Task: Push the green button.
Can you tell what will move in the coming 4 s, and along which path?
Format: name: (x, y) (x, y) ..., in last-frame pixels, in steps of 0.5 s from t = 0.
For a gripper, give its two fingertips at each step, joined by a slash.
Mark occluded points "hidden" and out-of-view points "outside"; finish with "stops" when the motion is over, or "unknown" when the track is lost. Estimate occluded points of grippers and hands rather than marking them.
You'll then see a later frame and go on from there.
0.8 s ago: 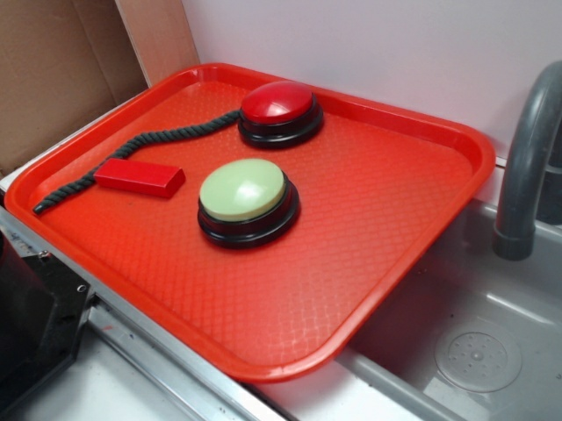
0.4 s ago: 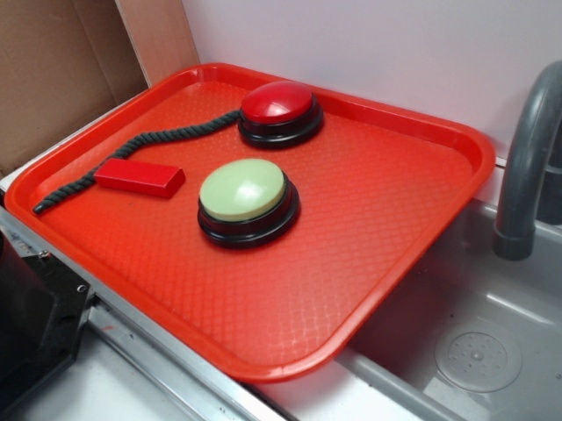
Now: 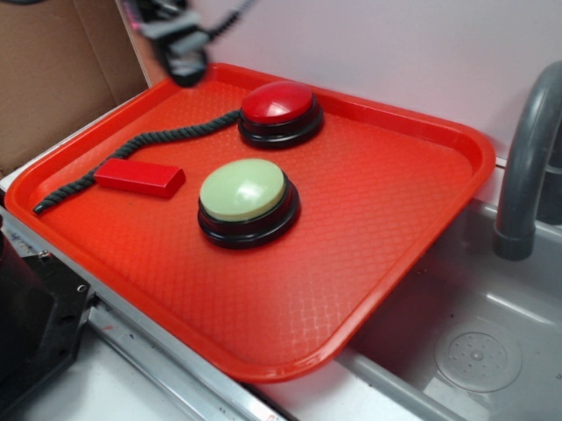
robot's right gripper: (163, 47)/(193, 79) (244, 129)/(254, 174) (241, 154)/(253, 200) (235, 155)/(245, 199) (238, 151)/(248, 193) (192, 97)/(205, 140) (176, 89)/(190, 129) (150, 74)/(168, 111) (141, 61)/(161, 97)

